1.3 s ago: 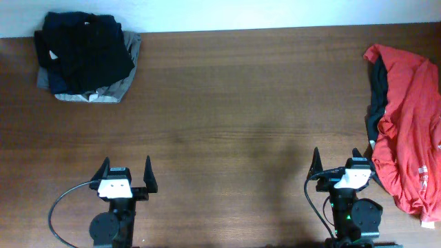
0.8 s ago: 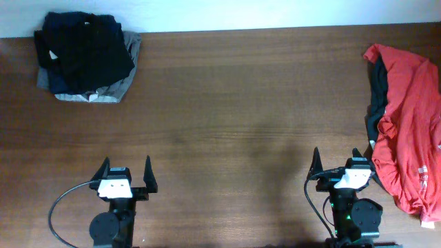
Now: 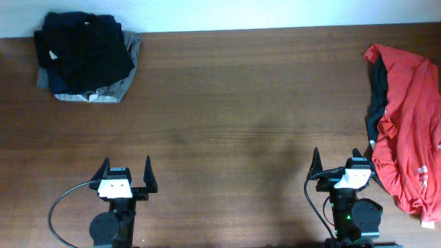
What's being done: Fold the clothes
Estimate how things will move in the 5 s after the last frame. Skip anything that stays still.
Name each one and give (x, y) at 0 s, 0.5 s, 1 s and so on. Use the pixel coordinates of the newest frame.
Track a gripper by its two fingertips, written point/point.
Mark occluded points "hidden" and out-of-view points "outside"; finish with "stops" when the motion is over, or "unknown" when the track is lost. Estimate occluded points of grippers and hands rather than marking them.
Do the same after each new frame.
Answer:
robot's right gripper: (317, 149)/(353, 150) (317, 149)/(353, 150) (317, 149)/(353, 150) (317, 149)/(353, 150) (317, 149)/(353, 150) (296, 156)/(325, 148) (307, 148)/(338, 139) (358, 125)/(396, 144) (424, 146)/outside (430, 191)/(433, 228) (431, 197)/(428, 232)

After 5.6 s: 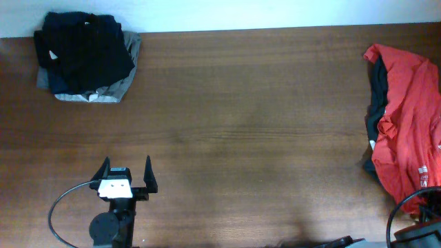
red printed T-shirt: (410, 131) (409, 124) (409, 117) (396, 105) (345, 109) (293, 122) (283, 125) (283, 125) (283, 125) (283, 124) (282, 120)
dark navy garment: (396, 138) (396, 138) (396, 138) (396, 140) (392, 144) (378, 143) stops
robot's right gripper: (421, 198)/(419, 222) (420, 206)/(420, 206) (432, 171)/(432, 172) (394, 118)/(395, 118) (289, 100)/(289, 100) (190, 126)/(196, 126) (213, 124)/(240, 119) (273, 132)/(309, 135) (264, 168)/(294, 172) (257, 183)/(278, 188) (263, 178)/(263, 178)

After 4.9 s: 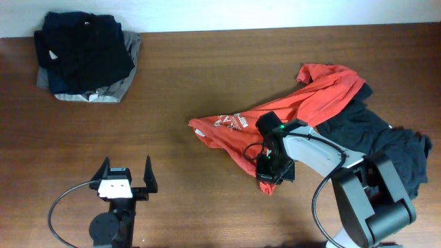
red printed T-shirt: (283, 122) (279, 112) (268, 114) (265, 116) (265, 116) (265, 116) (264, 116) (260, 114) (256, 112) (249, 107) (238, 101)
dark navy garment: (378, 143) (378, 143) (373, 142) (372, 141) (372, 141) (372, 141) (372, 141) (372, 141) (372, 141) (370, 140) (367, 138)
robot's right gripper: (266, 184)/(266, 184) (218, 123)/(218, 123) (172, 140)/(184, 136) (206, 125)/(232, 122) (206, 137)/(228, 138) (208, 139)/(228, 142) (211, 137)/(229, 141) (219, 140)/(224, 140) (221, 132)/(221, 132) (189, 70)/(189, 70) (167, 77)/(169, 77)

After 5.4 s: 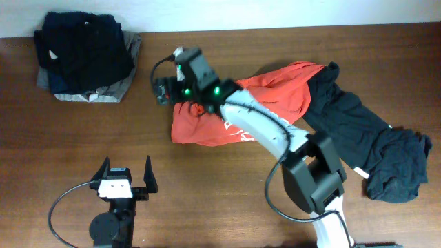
red printed T-shirt: (238, 107) (238, 107) (238, 107) (239, 108) (243, 108) (246, 108) stops
dark navy garment: (367, 138) (367, 138) (367, 138) (369, 138) (376, 138) (384, 138) (386, 140) (388, 143) (389, 145) stops
robot's right gripper: (155, 88)/(184, 84) (280, 68)/(311, 73) (317, 99)/(343, 108) (311, 110)/(325, 114) (320, 111)/(321, 111) (370, 89)/(371, 89) (428, 105)/outside (376, 75)/(405, 96) (344, 65)/(365, 86) (341, 70)/(355, 95) (343, 72)/(351, 92)

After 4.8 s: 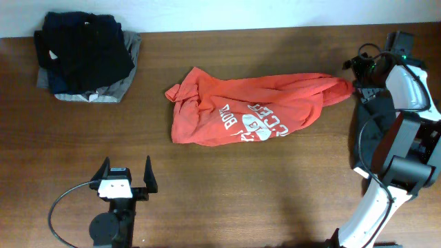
red printed T-shirt: (249, 107) (249, 107) (253, 106) (258, 105) (263, 104) (266, 107) stops
robot's left gripper: (107, 160)/(145, 157) (107, 160)/(145, 157) (107, 160)/(145, 157) (107, 160)/(145, 157) (107, 160)/(145, 157) (107, 160)/(145, 157) (107, 160)/(145, 157) (107, 158)/(145, 156) (111, 143)/(153, 151) (138, 65)/(170, 78) (184, 49)/(207, 56)
robot's right gripper: (343, 69)/(353, 92) (342, 77)/(348, 91) (344, 82)/(344, 82) (357, 38)/(357, 38) (365, 44)/(366, 44) (377, 54)/(377, 54) (376, 59)/(376, 59) (374, 60)/(374, 60) stops

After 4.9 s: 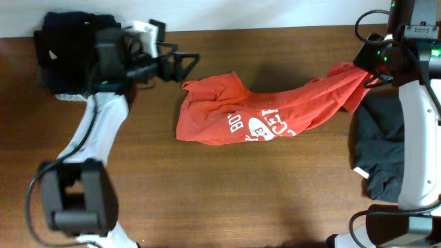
red printed T-shirt: (266, 110) (266, 110) (266, 110) (266, 110) (266, 110) (266, 110) (266, 108) (260, 99) (246, 87) (243, 87) (245, 103)
robot's left gripper: (178, 48)/(199, 56) (194, 47)/(225, 56) (187, 65)/(216, 71) (192, 75)/(219, 84) (193, 76)/(217, 85) (193, 81)/(216, 90) (204, 85)/(205, 86) (198, 61)/(199, 61) (165, 18)/(166, 18) (129, 18)/(130, 18) (82, 35)/(84, 36)
robot's right gripper: (372, 61)/(372, 61) (371, 61)/(372, 61) (371, 63)/(372, 63) (371, 63)/(372, 63) (371, 66)/(371, 66) (371, 66)/(371, 66) (371, 66)/(371, 66) (372, 59)/(372, 59) (369, 57)/(369, 57) (397, 56)/(397, 56) (406, 66)/(406, 66)

